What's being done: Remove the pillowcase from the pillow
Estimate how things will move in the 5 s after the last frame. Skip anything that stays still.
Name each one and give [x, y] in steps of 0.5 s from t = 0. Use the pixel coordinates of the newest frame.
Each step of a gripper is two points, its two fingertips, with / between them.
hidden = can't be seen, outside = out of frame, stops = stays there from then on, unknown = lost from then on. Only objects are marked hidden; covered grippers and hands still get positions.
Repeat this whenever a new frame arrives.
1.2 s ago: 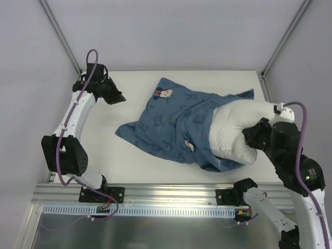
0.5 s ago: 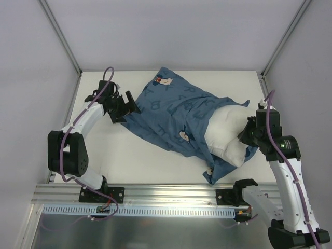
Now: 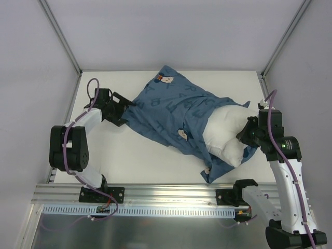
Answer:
blue patterned pillowcase: [181, 118] [176, 117] [168, 124] [169, 133] [169, 133] [169, 133] [168, 134] [165, 136] [162, 129] [156, 134] [156, 136]
white pillow: [208, 125] [207, 125] [205, 130] [211, 140] [211, 141] [210, 141] [210, 140] [213, 135] [220, 133] [219, 137] [218, 137]
robot's left gripper: [127, 120]/[134, 105] [134, 109]/[134, 108] [99, 110]/[99, 109] [91, 130]/[93, 117] [112, 99]/[123, 88] [132, 94]/[145, 85] [142, 100]/[143, 99] [113, 91]/[113, 90] [84, 94]/[85, 94] [88, 94]/[92, 89] [123, 132]/[140, 130]
robot's right gripper: [239, 136]/[239, 136] [237, 136]/[237, 137] [242, 136]/[242, 136] [246, 147]/[251, 150] [245, 132]/[263, 143] [235, 119]/[254, 128] [225, 130]/[232, 132] [235, 125]/[236, 125] [255, 128]/[255, 128] [248, 129]/[251, 131] [244, 130]/[262, 142]

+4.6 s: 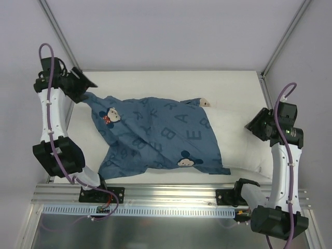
blue patterned pillowcase: [156, 135] [156, 136] [156, 137] [159, 128] [134, 134] [133, 136] [134, 136] [134, 137] [132, 135] [119, 123] [115, 123]
white pillow: [218, 137] [218, 137] [218, 137] [216, 126] [218, 139] [217, 141] [217, 142] [217, 141] [223, 142] [230, 132] [224, 121]
robot's left gripper: [89, 95]/[96, 87] [125, 135]/[142, 134] [138, 156]/[148, 157] [129, 135]/[130, 134] [89, 123]/[89, 123] [99, 121]/[114, 112] [142, 107]/[159, 105] [159, 114]/[159, 113] [119, 97]/[120, 97] [91, 80]/[91, 79] [82, 81]/[89, 73]
robot's right gripper: [247, 126]/[253, 131] [244, 132]/[261, 144] [227, 144]/[239, 159] [238, 132]/[238, 132] [247, 141]/[247, 141] [242, 132]/[254, 146] [214, 120]/[233, 126] [203, 138]/[203, 138] [232, 133]/[232, 133] [251, 120]/[252, 120] [223, 97]/[239, 104]

